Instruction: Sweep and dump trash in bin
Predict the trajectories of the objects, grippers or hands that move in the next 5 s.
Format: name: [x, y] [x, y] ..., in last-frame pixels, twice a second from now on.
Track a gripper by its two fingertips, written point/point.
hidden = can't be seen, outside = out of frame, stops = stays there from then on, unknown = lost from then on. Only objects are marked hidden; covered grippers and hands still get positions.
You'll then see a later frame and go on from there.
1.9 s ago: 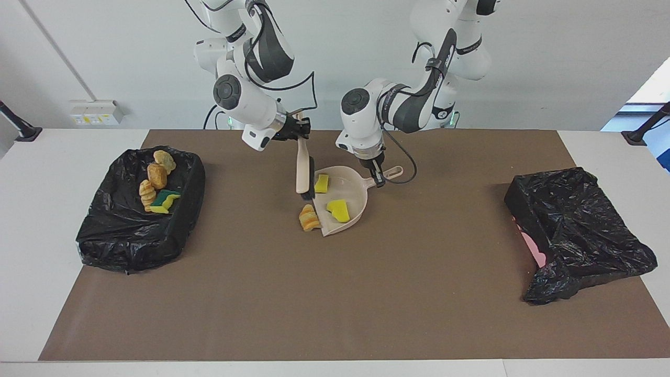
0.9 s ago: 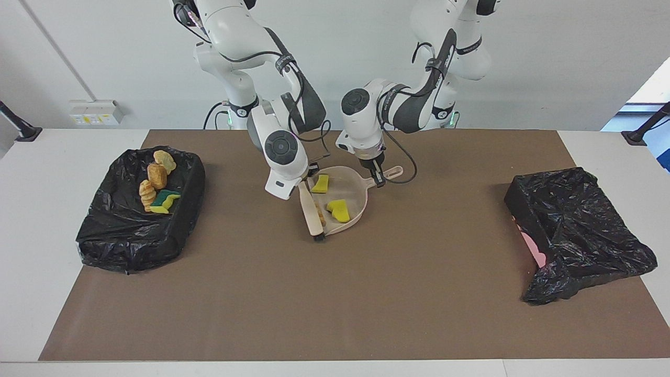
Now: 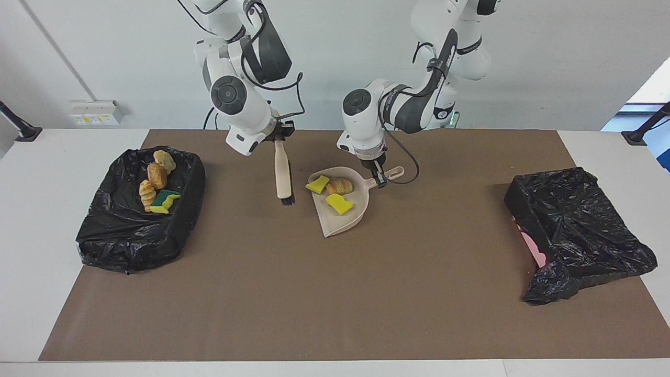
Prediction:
beige dustpan: [344, 198] [381, 206] [426, 211] [513, 205] [578, 202] [615, 207] [620, 200] [620, 183] [625, 174] [621, 173] [577, 196]
beige hand brush: [283, 169] [299, 157] [314, 148] [319, 151] stops
toy croissant: [339, 186] [374, 192] [417, 194] [498, 190] [562, 187] [597, 193] [596, 192] [572, 192] [575, 193] [578, 194] hidden
small yellow-green sponge piece: [317, 184] [350, 191] [392, 195] [475, 192] [537, 187] [567, 195] [565, 204] [563, 203] [566, 202] [569, 201] hidden
long yellow sponge piece: [339, 204] [377, 210] [424, 214] [511, 209] [575, 206] [608, 213] [607, 211] [591, 205] [588, 213] [586, 219] hidden
robot's left gripper: [378, 180]/[381, 187] [405, 185]/[409, 192] [462, 181]/[469, 189] [542, 170]/[552, 176] [618, 170]/[629, 177] [668, 176]/outside outside outside outside outside [620, 156]/[631, 164]
robot's right gripper: [275, 139]/[283, 138] [282, 127]/[289, 126] [312, 122]/[319, 122] [316, 130]/[323, 130] [319, 133]/[325, 133] [314, 135]/[331, 134] [311, 141]/[337, 139] [279, 142]/[308, 143] [202, 145]/[235, 148] [157, 142]/[194, 145] [152, 132]/[191, 135]

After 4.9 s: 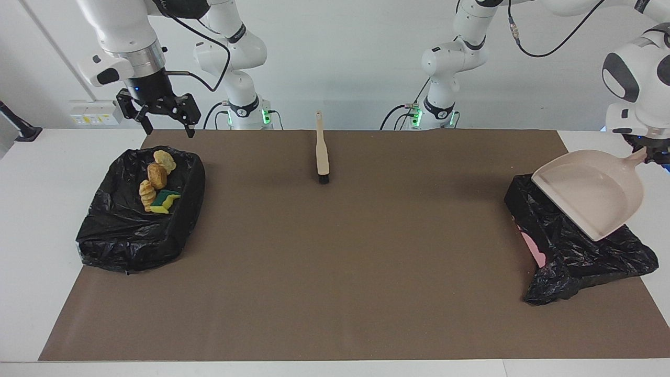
beige dustpan: [593, 192] [509, 217] [447, 223] [389, 222] [364, 233] [346, 244] [331, 243] [319, 239] stops
robot's left gripper: [638, 152]/[649, 159] [530, 173]/[541, 178] [444, 181]/[455, 183] [383, 182]/[393, 183] [354, 193]/[365, 193] [337, 204]/[347, 204] [319, 201]/[329, 202] [318, 200]/[330, 200] [322, 178]/[352, 179] [383, 138]/[416, 139] [458, 115]/[495, 120]
robot's right gripper: [151, 132]/[190, 135] [148, 123]/[186, 126] [146, 118]/[185, 120] [131, 116]/[169, 118] [133, 116]/[172, 117] stops

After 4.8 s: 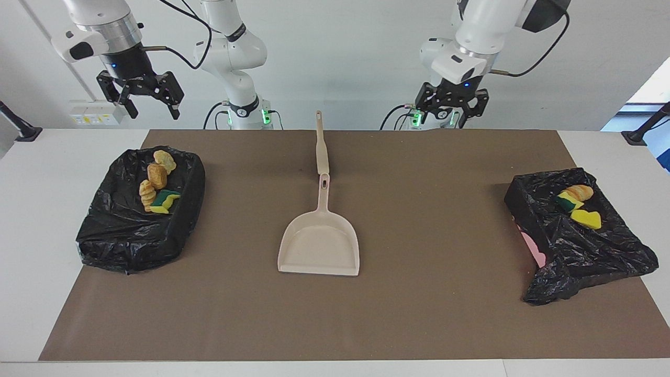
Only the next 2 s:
robot's left gripper: [422, 123]/[456, 126] [486, 102]/[523, 106] [512, 108]/[549, 111] [509, 102]/[548, 105] [509, 103]/[547, 106]

